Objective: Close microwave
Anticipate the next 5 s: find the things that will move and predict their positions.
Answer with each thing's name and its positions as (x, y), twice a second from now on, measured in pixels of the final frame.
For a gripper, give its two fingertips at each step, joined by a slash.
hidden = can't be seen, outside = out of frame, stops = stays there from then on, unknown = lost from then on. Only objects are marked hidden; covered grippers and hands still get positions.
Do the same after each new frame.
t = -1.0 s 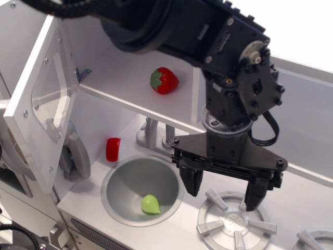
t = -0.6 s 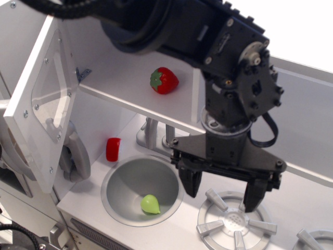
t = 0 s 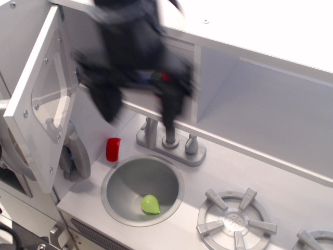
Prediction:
white microwave door: (46, 98) (46, 98) (46, 98) (65, 94) (84, 90) (101, 87) (108, 83) (112, 81) (116, 79) (126, 71) (128, 69)
black robot gripper: (110, 122)/(170, 127) (28, 86)/(80, 90) (0, 70)/(31, 74) (34, 76)/(73, 76) (69, 82)/(115, 78) (90, 91)/(143, 85) (62, 112)/(110, 111) (43, 103)/(89, 102) (67, 82)/(111, 77) (89, 75)/(133, 69) (93, 80)/(138, 74)

